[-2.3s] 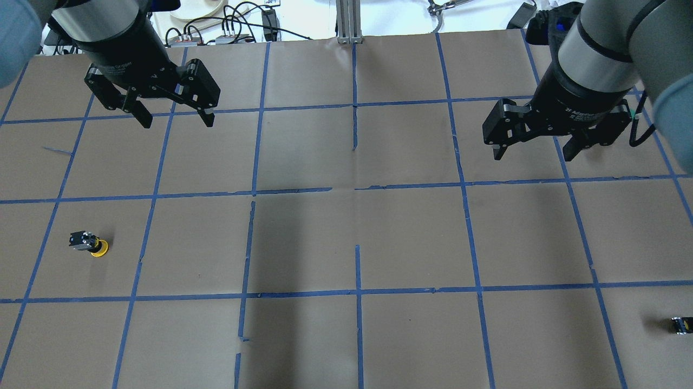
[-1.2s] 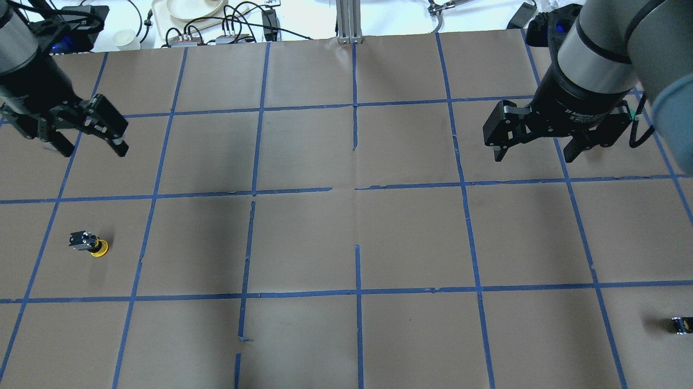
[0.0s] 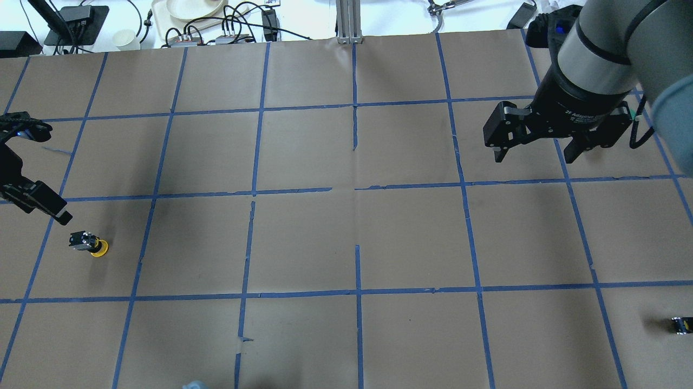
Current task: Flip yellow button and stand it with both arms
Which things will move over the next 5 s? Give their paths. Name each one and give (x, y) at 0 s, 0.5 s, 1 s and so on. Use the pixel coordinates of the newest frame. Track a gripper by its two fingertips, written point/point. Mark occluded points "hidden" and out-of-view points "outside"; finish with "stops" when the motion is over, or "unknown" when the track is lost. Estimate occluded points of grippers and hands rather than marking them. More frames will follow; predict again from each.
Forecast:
yellow push button: (89, 243) (89, 243) (89, 243) (89, 243) (89, 243) (89, 243) (89, 243) (89, 242) (106, 218) (154, 190) (225, 153)
robot's left gripper: (33, 209)/(67, 220) (39, 215)/(65, 233) (48, 212)/(63, 239) (60, 206)/(63, 239) (75, 223)/(70, 259) (78, 223)/(72, 257) (81, 224)/(76, 255) (81, 232)/(79, 245) (92, 208)/(91, 221) (137, 180)/(139, 190) (205, 149)/(208, 152)
robot's right gripper: (501, 157)/(566, 158) (500, 159)/(565, 160) (500, 160)/(564, 161) (499, 159)/(563, 161) (500, 159)/(564, 160) (500, 159)/(564, 160) (499, 159)/(563, 160) (499, 159)/(563, 160) (499, 159)/(563, 161) (485, 148)/(545, 161) (452, 102)/(490, 150)

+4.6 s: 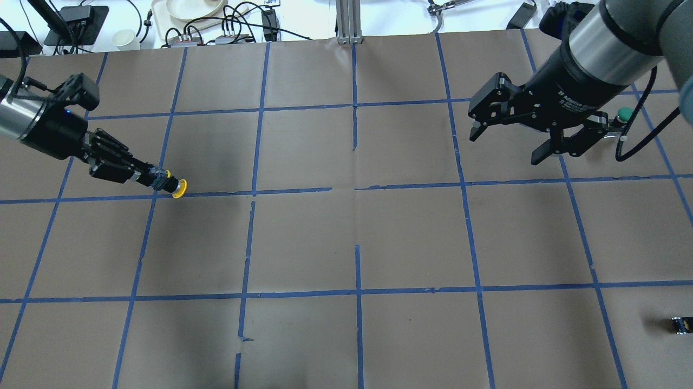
yellow push button: (167, 183) (247, 142) (335, 101) (358, 73) (368, 59) (368, 58) (368, 57) (368, 57) (368, 59) (369, 61) (388, 73)
robot's left gripper: (152, 172)/(154, 180) (227, 139)/(230, 139) (312, 104)/(316, 92) (342, 77)/(344, 58) (344, 68)/(346, 48) (344, 67)/(346, 47) (344, 67)/(346, 47) (344, 67)/(346, 46) (344, 67)/(346, 46) (346, 71)/(348, 50) (338, 89)/(343, 28)
robot's right gripper: (475, 136)/(531, 159) (443, 90)/(476, 145) (415, 50)/(432, 118) (408, 34)/(419, 108) (399, 27)/(406, 105) (386, 43)/(394, 121) (381, 40)/(387, 117) (377, 38)/(381, 111) (371, 57)/(373, 95) (372, 56)/(374, 93) (380, 52)/(382, 87)

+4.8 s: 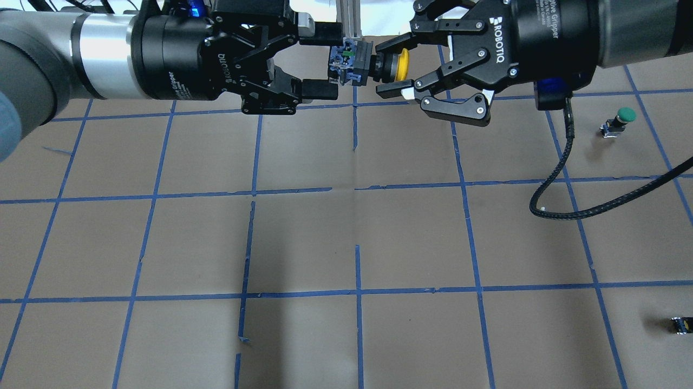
yellow push button: (369, 63) (412, 86) (468, 121) (572, 170) (652, 207) (652, 205) (659, 198) (655, 197) (652, 204) (650, 209) (649, 211)
robot's left gripper: (343, 85)/(348, 39) (331, 102)/(343, 49) (289, 128)/(320, 103) (241, 124)/(280, 115) (184, 111)/(233, 113) (157, 117)/(211, 119) (158, 119)/(213, 122) (139, 126)/(197, 130) (130, 124)/(190, 126) (118, 126)/(181, 127) (124, 126)/(187, 126)
robot's right gripper: (375, 56)/(376, 91) (406, 50)/(409, 85) (472, 109)/(487, 133) (599, 167)/(621, 177) (651, 198)/(676, 198) (648, 198)/(671, 193) (659, 192)/(680, 186) (658, 193)/(678, 188) (656, 201)/(675, 196) (653, 205)/(672, 201) (650, 208)/(668, 204)

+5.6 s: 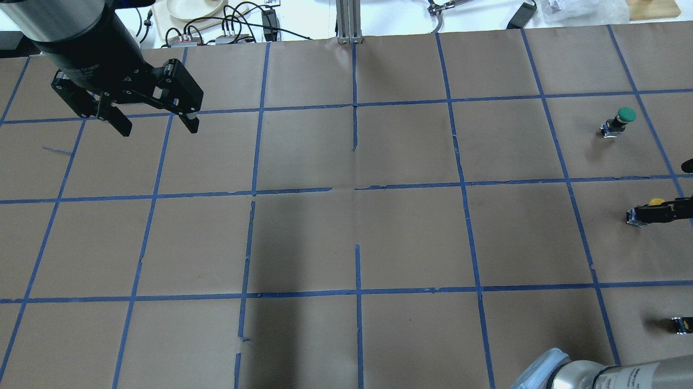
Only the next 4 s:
robot's right gripper: (645, 211)/(681, 204) (659, 211)/outside (669, 194)/outside (662, 148)/outside (573, 132)/(637, 142) (521, 159)/(587, 165) (512, 164)/(578, 171) (499, 169)/(565, 175) (499, 169)/(565, 174)

